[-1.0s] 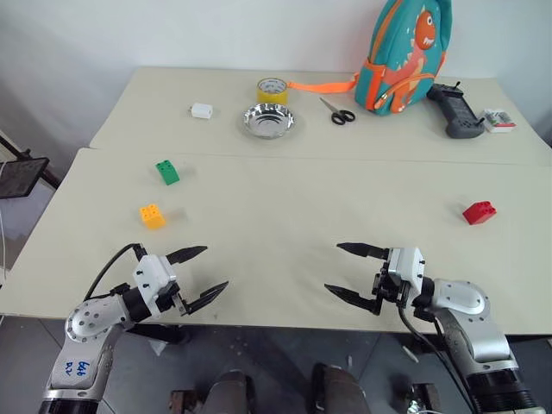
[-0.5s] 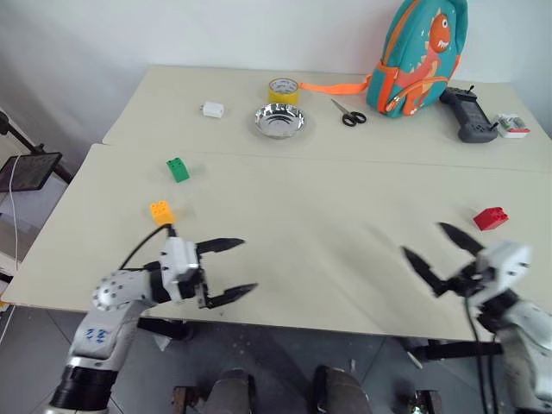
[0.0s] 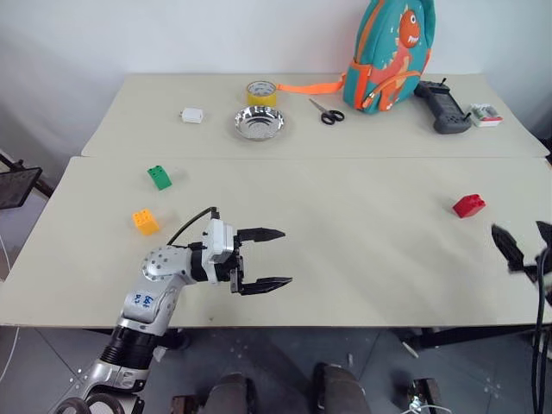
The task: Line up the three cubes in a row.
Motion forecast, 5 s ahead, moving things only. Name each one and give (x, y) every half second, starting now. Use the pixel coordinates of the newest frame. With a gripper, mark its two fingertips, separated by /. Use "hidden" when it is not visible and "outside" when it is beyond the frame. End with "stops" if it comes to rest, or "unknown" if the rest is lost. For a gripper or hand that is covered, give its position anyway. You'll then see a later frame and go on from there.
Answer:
red toy block: (469, 205) (479, 210) (400, 228) (323, 245) (311, 243) stops
green toy block: (160, 178) (167, 173) (164, 174) (166, 173) (161, 174) (170, 172) (162, 173) (164, 172) (167, 171) (173, 168) (230, 211)
left gripper: (285, 234)/(292, 279) (276, 234)/(285, 278) (257, 239)/(270, 279) (236, 244)/(253, 280) (177, 237)/(204, 263) (74, 251)/(116, 247) (127, 158)/(160, 166) (148, 162)/(174, 164) (158, 170)/(175, 173) (164, 166)/(179, 170) (225, 203)/(232, 218)
right gripper: (536, 221)/(492, 225) (493, 204)/(455, 210) (406, 219)/(387, 233) (323, 234)/(320, 254) (318, 212)/(318, 251) (359, 204)/(345, 241) (359, 202)/(344, 243) (361, 208)/(348, 249) (357, 206)/(344, 248) (354, 206)/(342, 246) (370, 220)/(357, 261)

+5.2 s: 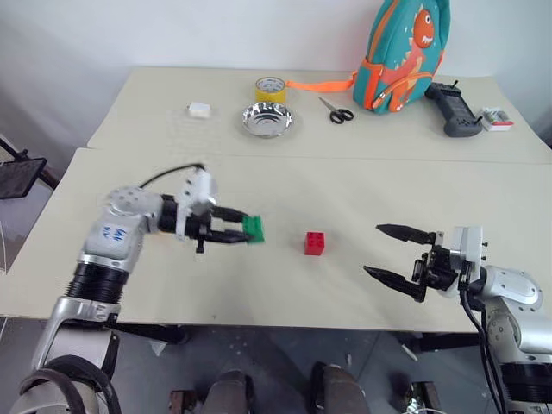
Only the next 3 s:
green toy block: (253, 229) (267, 242) (267, 240) (267, 240) (272, 240) stops
yellow toy block: hidden hidden (146, 218) (148, 218) (154, 215) (175, 218) (202, 221)
left gripper: (249, 217)/(253, 237) (266, 223)/(267, 248) (236, 204)/(248, 237) (172, 213)/(201, 228) (115, 231)/(156, 221) (155, 221)/(184, 221) (195, 215)/(208, 229)
right gripper: (376, 226)/(363, 267) (376, 232)/(362, 273) (364, 232)/(352, 274) (345, 231)/(337, 276) (328, 231)/(324, 280) (337, 231)/(330, 277) (346, 231)/(337, 275)

